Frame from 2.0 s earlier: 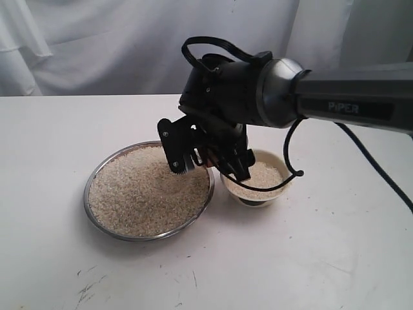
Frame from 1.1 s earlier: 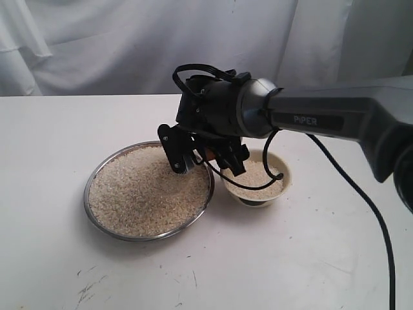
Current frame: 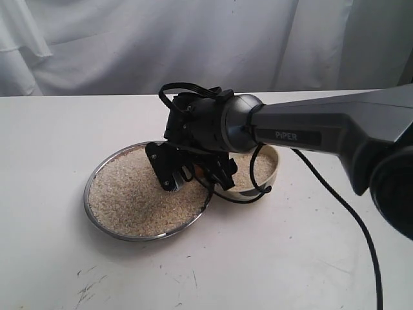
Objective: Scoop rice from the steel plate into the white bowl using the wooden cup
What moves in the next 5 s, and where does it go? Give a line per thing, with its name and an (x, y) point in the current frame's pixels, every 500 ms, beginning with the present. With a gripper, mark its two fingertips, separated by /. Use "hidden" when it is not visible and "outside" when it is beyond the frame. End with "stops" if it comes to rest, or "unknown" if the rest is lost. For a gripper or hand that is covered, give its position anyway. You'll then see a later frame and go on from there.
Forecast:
wooden cup: (203, 165) (203, 161) (200, 152) (191, 164) (181, 172) (170, 177) hidden hidden hidden hidden (197, 124)
white bowl: (245, 172) (252, 174) (255, 176) stops
robot's right gripper: (221, 167)/(203, 133) (223, 162)/(205, 127) (219, 154)/(201, 119) (207, 166)/(189, 131) (200, 172)/(180, 138) (187, 179)/(166, 144) (174, 183)/(154, 147) (155, 188)/(146, 148) (144, 183)/(145, 142) (137, 164)/(150, 124) (181, 144)/(197, 103)

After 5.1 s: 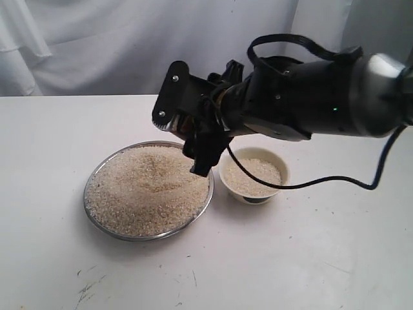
wooden cup: (197, 124) (255, 137) hidden hidden hidden (278, 123) (270, 119) (266, 102) hidden hidden (181, 200)
robot's right gripper: (193, 143)/(209, 100) (265, 163)/(277, 118) (292, 155)/(291, 109) (293, 160)/(274, 121) (297, 146)/(269, 115) (298, 136)/(265, 109) (293, 131)/(257, 108) (290, 124)/(266, 86) (228, 146)/(219, 99) (182, 197)/(189, 147) (173, 225)/(188, 174)

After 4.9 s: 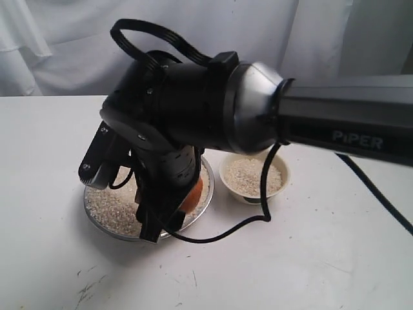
wooden cup: (179, 194) (185, 223) (192, 203) hidden (183, 116) (174, 126) (165, 136) (158, 144) (153, 150) hidden hidden
robot's right gripper: (170, 215)/(186, 166) (179, 251)/(194, 200) (195, 203)/(202, 157) (201, 124)/(183, 90) (194, 127)/(169, 98) (193, 134)/(164, 110) (185, 144)/(154, 122) (173, 154)/(142, 132) (170, 163)/(137, 142) (167, 171)/(136, 147) (163, 177)/(134, 149)

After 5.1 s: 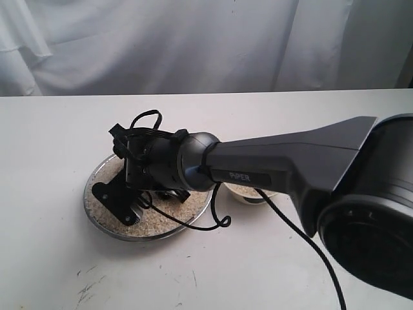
wooden cup: hidden hidden hidden (147, 140) (165, 135) (196, 126) (245, 120) (264, 123) (283, 126) (294, 133) (292, 146)
robot's right gripper: (163, 177)/(134, 149) (156, 184)/(135, 150) (159, 180)/(149, 142) (149, 173)/(150, 134) (144, 154)/(160, 117) (170, 144)/(191, 106) (236, 139)/(261, 101) (284, 155)/(307, 116) (291, 157)/(309, 117) (298, 144)/(311, 102) (298, 159)/(303, 117)

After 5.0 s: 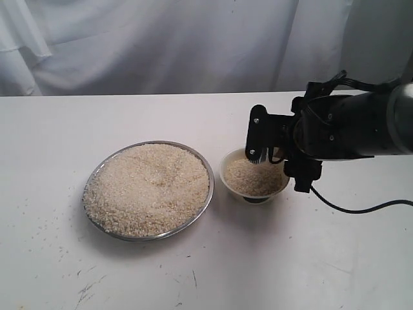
wooden cup: (292, 146) (285, 144) (276, 141) hidden (271, 127) (268, 121) (268, 108) (251, 125) (202, 137) (184, 149) (189, 161)
robot's right gripper: (298, 159)/(303, 117) (295, 156)/(295, 113) (296, 157)/(282, 117) (302, 156)/(278, 121) (292, 139)/(261, 110) (288, 134)/(255, 107) (284, 133)/(276, 88) (249, 148)/(265, 104) (199, 142)/(214, 97) (197, 172)/(187, 127) (202, 175)/(183, 132)

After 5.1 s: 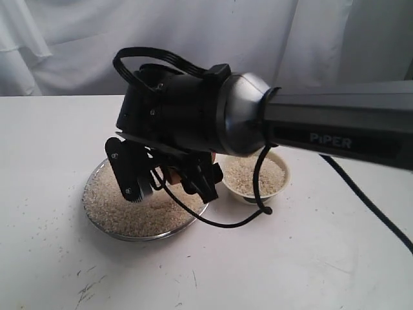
wooden cup: (190, 164) (197, 178) hidden hidden (173, 195) hidden hidden hidden (156, 180) (159, 177) (163, 172)
robot's right gripper: (203, 173)/(184, 131) (226, 178)/(200, 143) (231, 175)/(204, 144) (214, 188)/(187, 156) (203, 193)/(180, 159) (187, 197)/(168, 162) (173, 200)/(157, 162) (163, 201)/(159, 160) (158, 198)/(164, 158) (159, 193)/(169, 152) (162, 184)/(181, 146)

